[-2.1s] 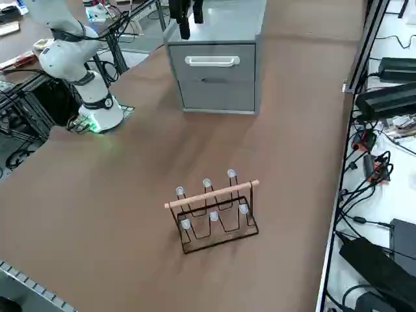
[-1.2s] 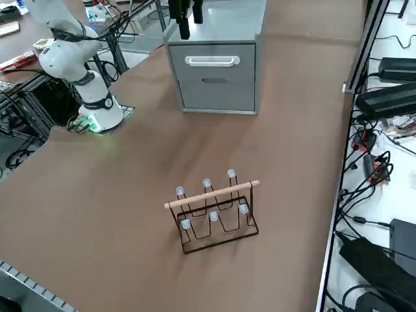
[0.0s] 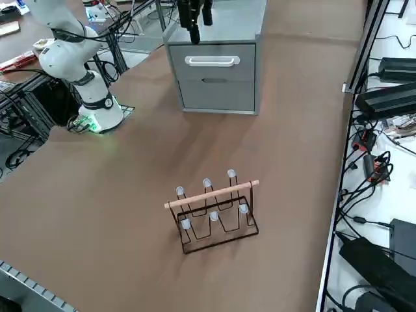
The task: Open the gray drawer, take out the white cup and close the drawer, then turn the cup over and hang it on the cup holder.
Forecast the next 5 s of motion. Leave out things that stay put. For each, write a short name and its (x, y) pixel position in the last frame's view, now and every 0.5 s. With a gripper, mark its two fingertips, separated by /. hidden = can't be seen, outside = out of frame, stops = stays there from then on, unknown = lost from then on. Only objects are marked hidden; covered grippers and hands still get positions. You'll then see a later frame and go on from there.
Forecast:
gripper: (196, 43)/(209, 25) (205, 58)/(217, 40) (207, 70)/(218, 52) (198, 69)/(206, 51) (196, 72)/(202, 52) (199, 77)/(203, 56) (205, 84)/(209, 63) (207, 82)/(211, 61) (210, 83)/(214, 62) (211, 85)/(215, 64) (208, 95)/(211, 73)

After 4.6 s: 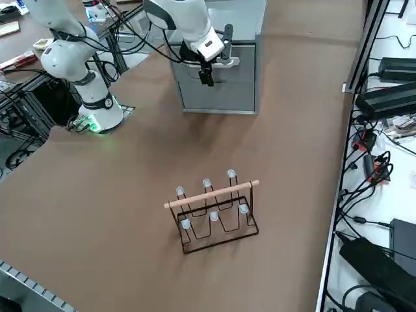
gray drawer with white handle: (213, 60) (210, 68) (207, 76) (205, 80) stops
white cup with black handle: hidden hidden (215, 80) (214, 85) (213, 88) (213, 88) (213, 88) (213, 88) (213, 88) (213, 88) (213, 75)
gripper: (211, 86)/(214, 65) (206, 99)/(209, 77) (196, 117)/(198, 94) (189, 126)/(191, 102) (181, 111)/(182, 85) (209, 68)/(203, 47) (222, 58)/(217, 43) (217, 74)/(212, 61) (213, 81)/(208, 69) (212, 86)/(210, 80) (215, 80)/(214, 79)

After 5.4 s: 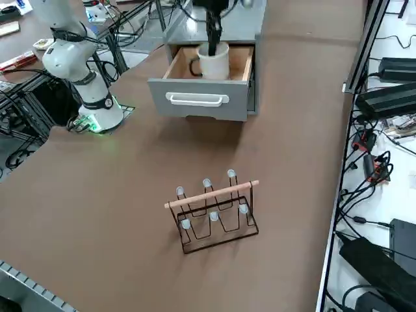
gray drawer with white handle: (204, 83) (204, 83) (204, 83) (204, 83) (204, 83) (204, 83) (204, 83) (205, 82) (206, 81) (207, 78) (210, 70)
white cup with black handle: (213, 62) (190, 48) (173, 84) (167, 124) (170, 151) (174, 177) stops
gripper: (211, 57)/(211, 56) (191, 34)/(191, 33) (166, 64)/(166, 63) (169, 132)/(168, 131) (167, 162)/(166, 161) (165, 170)/(164, 169) (165, 175)/(163, 174) (167, 173)/(158, 163) (175, 146)/(161, 130) (189, 135)/(179, 120) (203, 122)/(194, 108)

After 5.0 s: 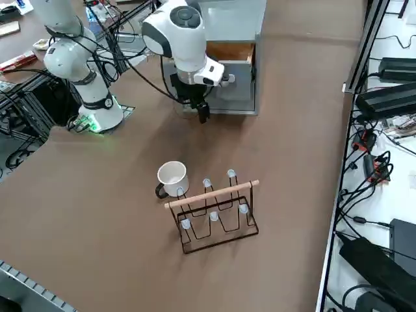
gray drawer with white handle: (210, 70) (213, 62) stops
gripper: (203, 122)/(194, 108) (209, 110)/(203, 95) (212, 100)/(210, 91) (214, 96)/(213, 93) (217, 90)/(217, 89) (217, 87)/(217, 86) (217, 86)/(217, 86) (217, 87)/(217, 86) (217, 87)/(217, 86) (217, 88)/(217, 87) (196, 91)/(196, 90)

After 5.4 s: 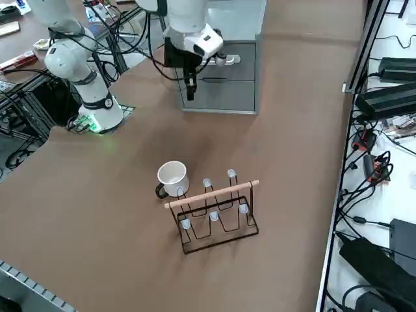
white cup with black handle: (172, 179) (172, 179) (172, 179) (172, 179) (172, 179) (173, 179) (176, 177) (177, 175) (177, 175) (172, 173) (166, 170)
gripper: (191, 97)/(190, 95) (179, 123)/(178, 120) (161, 161)/(156, 153) (156, 184)/(146, 172) (153, 190)/(142, 178) (164, 194)/(153, 183) (174, 200)/(160, 187) (175, 192)/(161, 179) (176, 191)/(162, 179) (176, 189)/(167, 181) (171, 184)/(168, 181)

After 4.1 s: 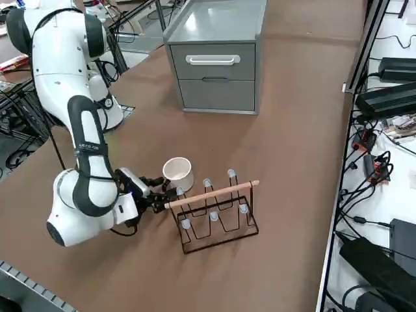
white cup with black handle: (177, 175) (171, 172) (164, 169) (165, 162) (168, 153) (177, 147) (188, 143) (196, 140) (197, 145) (196, 151) (194, 159)
gripper: (176, 191)/(163, 179) (175, 188)/(169, 183) (164, 184)/(161, 180) (134, 172)/(130, 167) (151, 158)/(148, 153) (175, 138)/(172, 133) (182, 134)/(180, 130) (192, 127)/(190, 124) (193, 130)/(191, 129) (194, 133)/(190, 134) (195, 142)/(190, 143)

